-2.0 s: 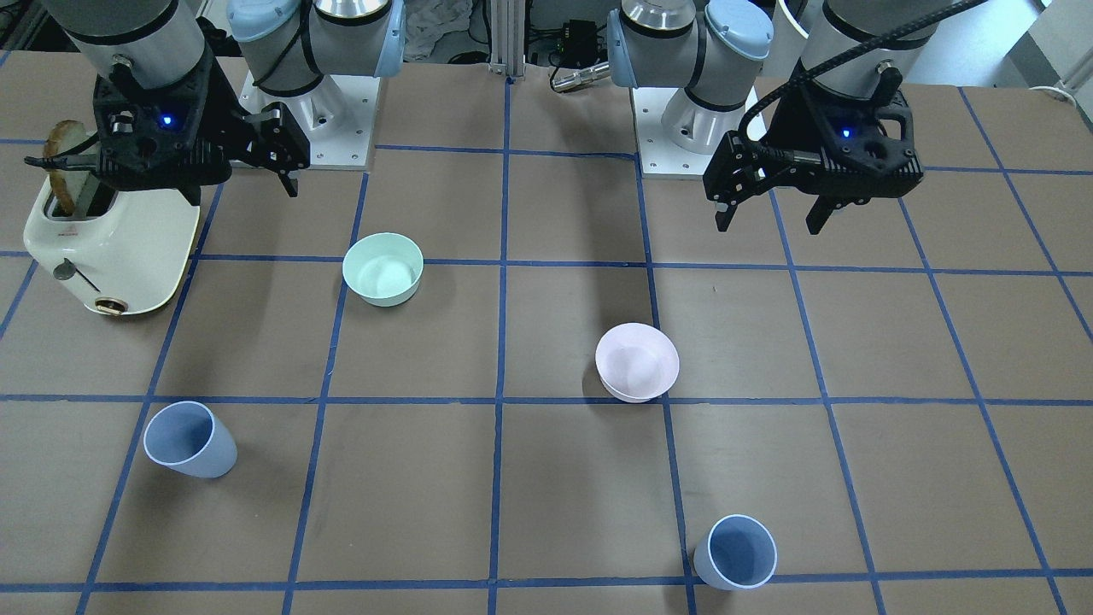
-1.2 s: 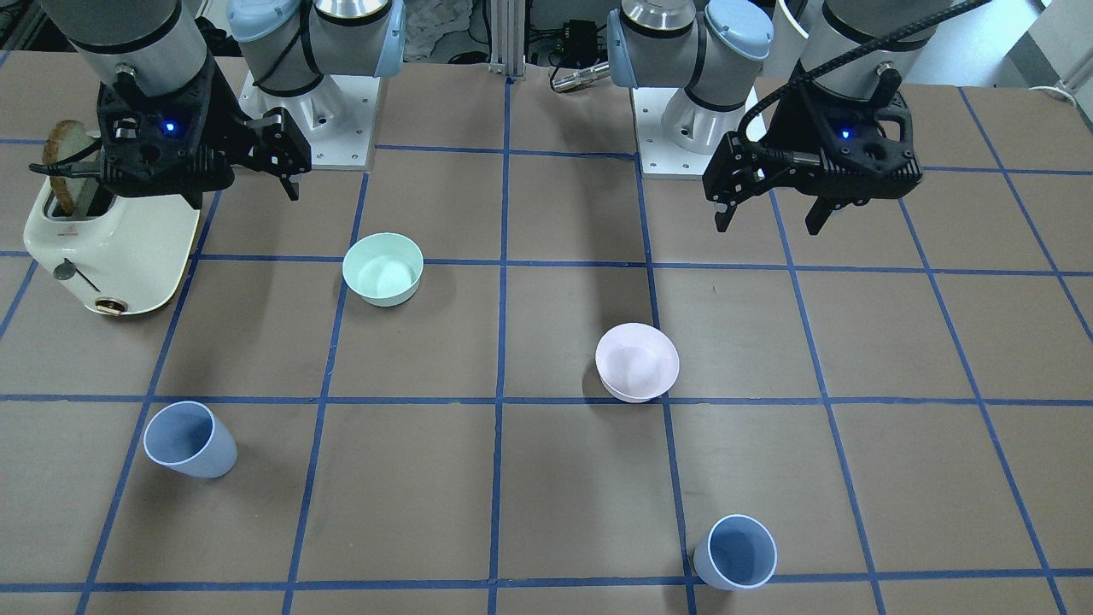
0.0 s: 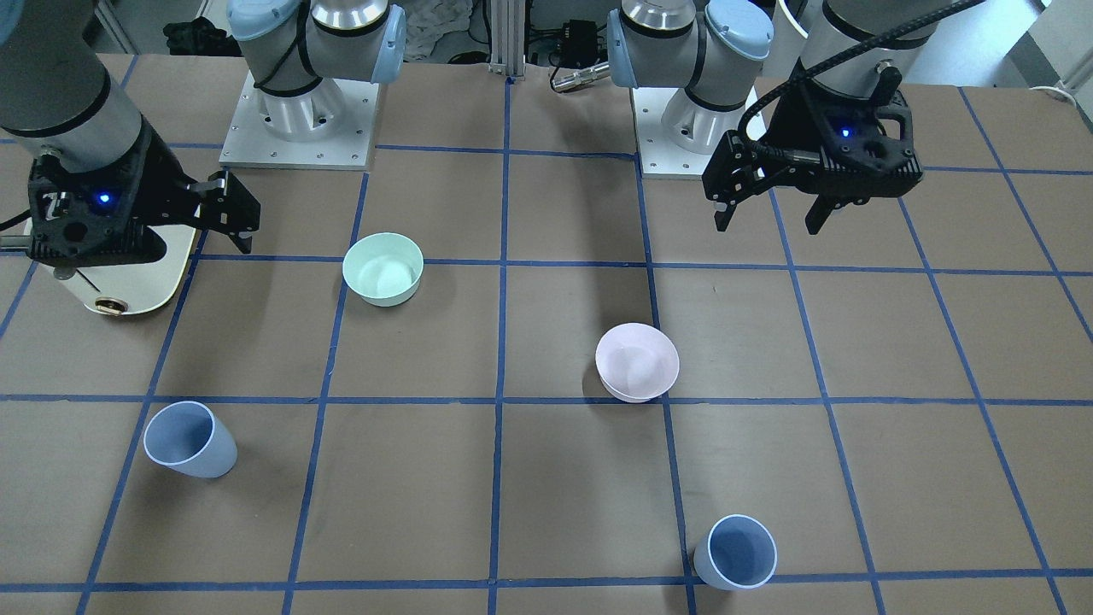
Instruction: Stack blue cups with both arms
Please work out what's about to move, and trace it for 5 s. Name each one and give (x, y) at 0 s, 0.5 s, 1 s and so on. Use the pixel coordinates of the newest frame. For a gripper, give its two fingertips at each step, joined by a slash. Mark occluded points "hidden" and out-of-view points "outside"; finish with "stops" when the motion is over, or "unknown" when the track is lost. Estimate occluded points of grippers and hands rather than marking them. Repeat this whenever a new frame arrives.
blue cup: (190, 439) (190, 439) (190, 439) (190, 439) (190, 439) (190, 439) (190, 439) (185, 430) (179, 416) (182, 401) (204, 384)
blue cup: (736, 552) (736, 552) (736, 552) (736, 552) (736, 552) (733, 549) (724, 541) (663, 474) (575, 377) (515, 314) (509, 313)
robot's left gripper: (801, 231)/(718, 228) (804, 285)/(721, 282) (792, 445)/(709, 444) (744, 529)/(666, 524) (736, 542)/(672, 533) (719, 546)/(677, 539) (702, 540)/(699, 539) (620, 458)/(617, 458) (523, 366)/(520, 367) (483, 310)/(480, 310) (478, 316)/(475, 317)
robot's right gripper: (244, 249)/(157, 255) (170, 320)/(80, 329) (143, 405)/(57, 420) (136, 428)/(55, 444) (148, 428)/(70, 444) (167, 435)/(95, 452) (177, 439)/(117, 453) (169, 433)/(154, 436) (160, 422)/(156, 423) (148, 412)/(144, 413) (175, 400)/(171, 400)

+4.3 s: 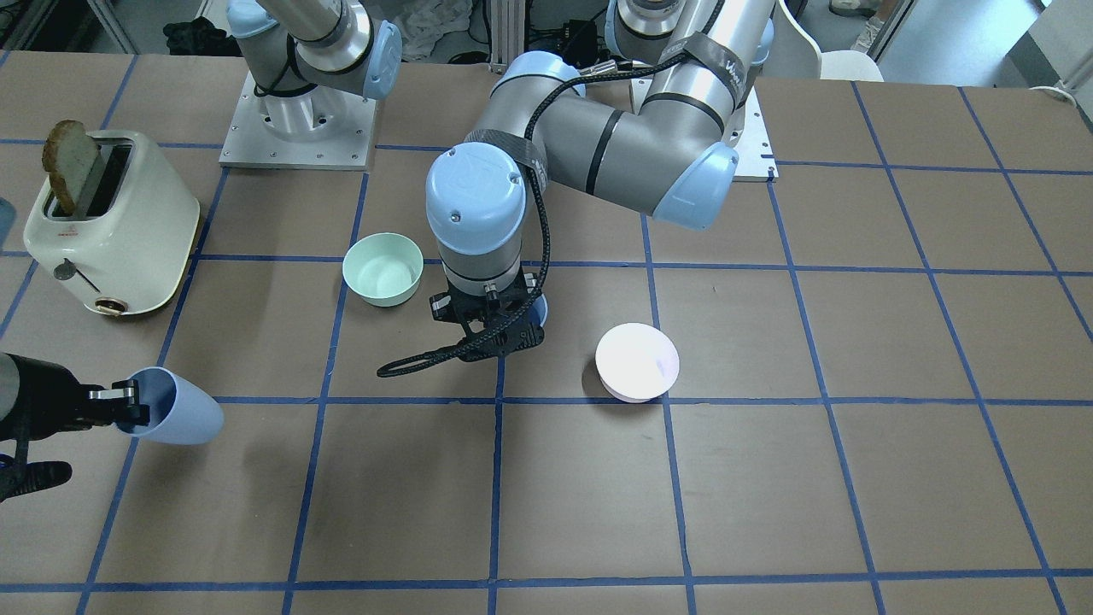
blue cup: (174, 407) (197, 390) (219, 374) (245, 346) (277, 302) (316, 263) (423, 258) (466, 272) (497, 284) stops
robot's left gripper: (489, 319)/(486, 320) (479, 312)/(477, 313) (487, 315)/(466, 320) (521, 280)/(459, 297) (620, 228)/(543, 242) (771, 247)/(683, 244) (785, 252)/(700, 248) (781, 237)/(697, 232) stops
robot's right gripper: (148, 415)/(144, 416) (164, 404)/(160, 405) (197, 389)/(192, 390) (202, 366)/(197, 367) (203, 311)/(198, 312) (287, 269)/(283, 270) (391, 262)/(386, 263) (446, 278)/(442, 278) (466, 283)/(462, 283) (470, 277)/(467, 278) (473, 277)/(466, 278)

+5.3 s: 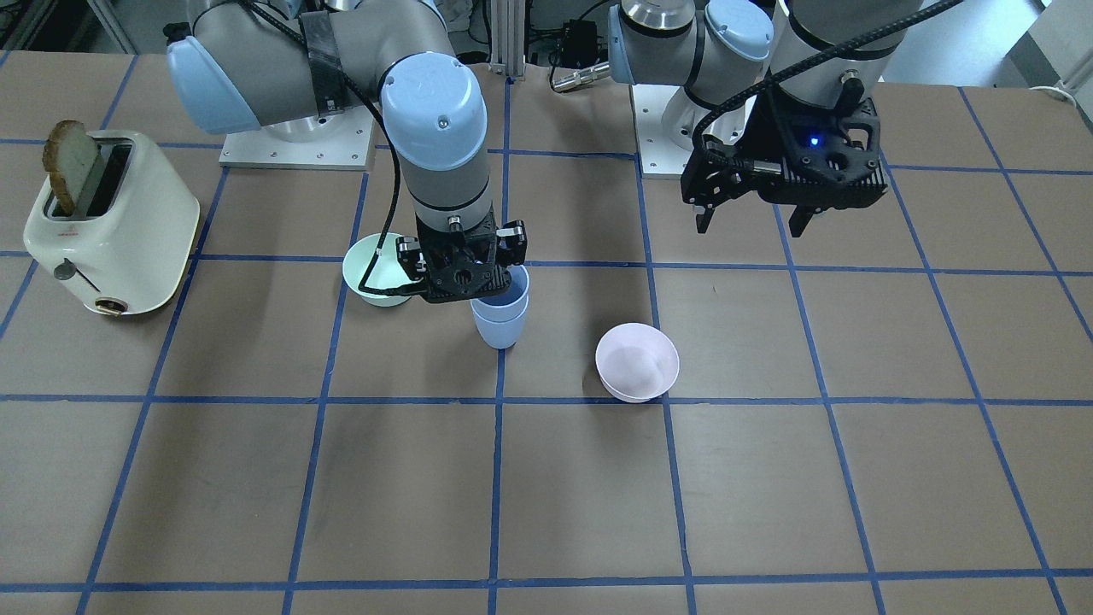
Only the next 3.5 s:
robot's right gripper: (492, 275)/(444, 282) (442, 282)/(362, 286) (343, 217)/(255, 217) (304, 184)/(213, 183) (277, 187)/(186, 185) (290, 185)/(202, 185) (313, 183)/(228, 187) (311, 189)/(225, 192)

